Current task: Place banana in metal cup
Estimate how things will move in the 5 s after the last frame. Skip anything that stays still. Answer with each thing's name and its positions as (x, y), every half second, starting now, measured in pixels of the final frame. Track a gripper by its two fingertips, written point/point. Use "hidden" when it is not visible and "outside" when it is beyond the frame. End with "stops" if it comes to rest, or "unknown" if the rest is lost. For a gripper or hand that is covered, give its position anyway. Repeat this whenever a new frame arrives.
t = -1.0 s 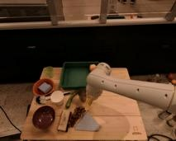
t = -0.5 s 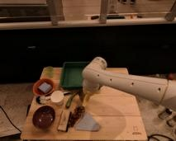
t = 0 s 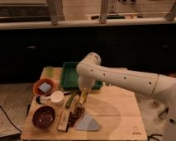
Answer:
yellow banana: (84, 95) (82, 93) stops
robot's right gripper: (85, 92)/(84, 92) (85, 90)/(81, 89) (90, 90)/(75, 88) (92, 91)/(74, 88) (92, 91)/(74, 88) (92, 90)/(74, 86) (93, 89)/(74, 85) stops

